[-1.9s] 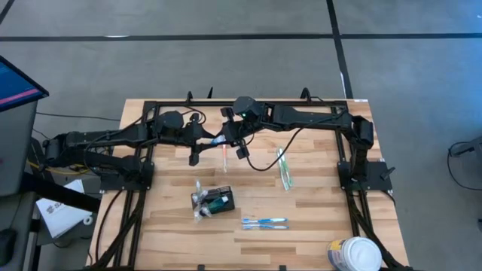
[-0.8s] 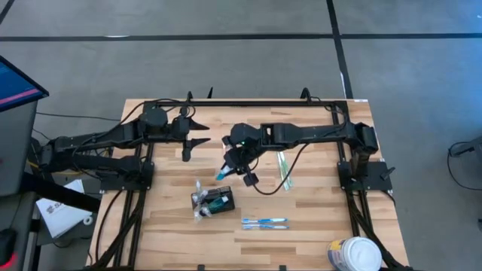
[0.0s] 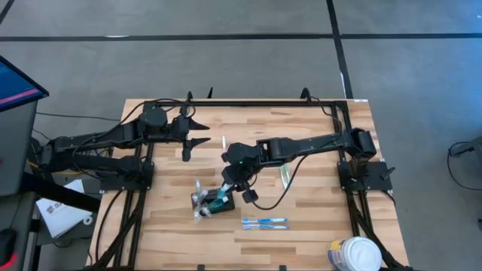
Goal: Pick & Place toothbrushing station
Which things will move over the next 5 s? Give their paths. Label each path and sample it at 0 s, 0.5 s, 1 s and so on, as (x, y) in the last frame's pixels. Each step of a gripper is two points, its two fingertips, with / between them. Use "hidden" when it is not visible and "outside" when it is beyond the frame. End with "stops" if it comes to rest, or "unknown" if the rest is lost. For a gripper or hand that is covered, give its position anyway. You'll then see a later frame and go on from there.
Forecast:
teal and white toothpaste tube: (224, 190) (221, 196) (220, 197) (216, 199) (215, 199) (214, 198) (213, 196) (213, 195) (214, 195) stops
robot's right gripper: (225, 192)/(223, 188) (222, 195)/(220, 191) (221, 198)/(219, 194) (217, 200)/(215, 196) (215, 200)/(213, 196) (216, 198)/(214, 194) (215, 194)/(214, 190) (215, 195)/(214, 191) (216, 197)/(215, 193) stops

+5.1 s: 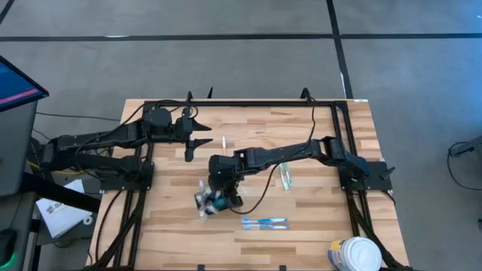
robot's right gripper: (219, 198)/(217, 193) (218, 199)/(216, 194) (218, 199)/(216, 194) (219, 197)/(217, 191) (224, 187)/(222, 182) (231, 163)/(230, 158) (235, 145)/(233, 140) (231, 149)/(228, 144) (231, 157)/(226, 153) (228, 157)/(221, 151) (227, 156)/(220, 150)

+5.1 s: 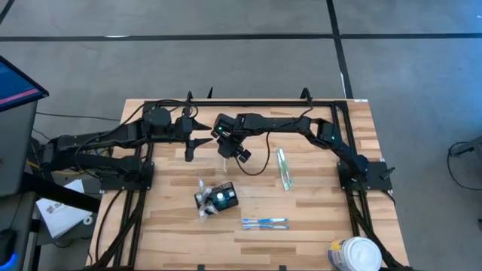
wrapped pink toothbrush: (224, 154) (224, 154) (224, 154) (224, 154) (224, 153) (223, 147) (223, 142) (225, 137) (227, 136) (225, 133) (220, 130)
robot's right gripper: (226, 156)/(221, 150) (226, 159)/(220, 153) (227, 160)/(219, 154) (224, 156)/(223, 155) (224, 154)/(224, 154) (222, 149)/(222, 149) (225, 146)/(225, 146) (226, 139)/(226, 139) (228, 137)/(228, 137) (229, 133)/(229, 133) (224, 129)/(224, 129)

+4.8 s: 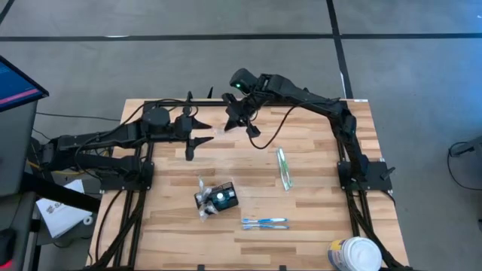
wrapped pink toothbrush: (222, 131) (218, 129) (214, 127) (210, 125) stops
robot's left gripper: (212, 128)/(214, 137) (214, 122)/(215, 132) (214, 119)/(216, 129) stops
robot's right gripper: (226, 130)/(226, 130) (221, 129)/(221, 129) (217, 127)/(217, 127) (212, 125)/(212, 125) (210, 122)/(210, 122) (209, 122)/(209, 122) (215, 119)/(215, 119) (219, 120)/(217, 115) (215, 120)/(212, 114) (209, 119)/(207, 113) (206, 123)/(203, 118)

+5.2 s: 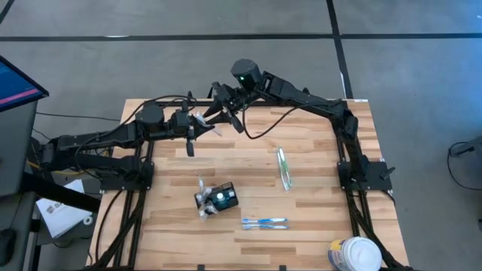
wrapped pink toothbrush: (209, 124) (208, 123) (208, 122) (208, 122) (212, 126) (222, 147) (227, 152) (252, 150) (249, 159) (238, 171) (229, 180)
robot's left gripper: (215, 125)/(215, 126) (214, 123)/(214, 124) (214, 123)/(214, 124) (214, 122)/(215, 125) (205, 122)/(205, 125) (202, 128)/(202, 131) (195, 128)/(196, 131) (195, 126)/(196, 129) (197, 128)/(197, 131) (203, 132)/(204, 134) (204, 131)/(204, 133)
robot's right gripper: (206, 123)/(204, 118) (205, 123)/(203, 117) (204, 122)/(202, 119) (203, 121)/(203, 121) (206, 124)/(206, 124) (218, 146)/(218, 146) (220, 157)/(220, 156) (254, 146)/(254, 146) (245, 158)/(245, 158) (237, 169)/(237, 169) (229, 175)/(229, 175)

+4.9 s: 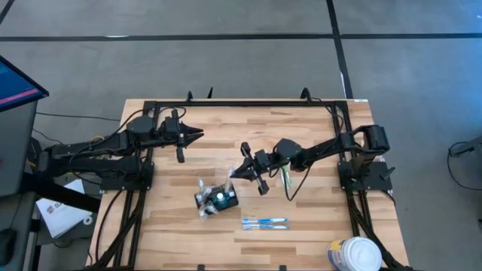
robot's right gripper: (229, 175)/(229, 175) (229, 176)/(229, 176) (229, 177)/(229, 177) (229, 178)/(229, 178) (226, 178)/(226, 178) (227, 181)/(227, 181) (228, 183)/(227, 182) (229, 183)/(226, 175) (233, 183)/(229, 175) (244, 176)/(241, 169) (264, 175)/(262, 171)

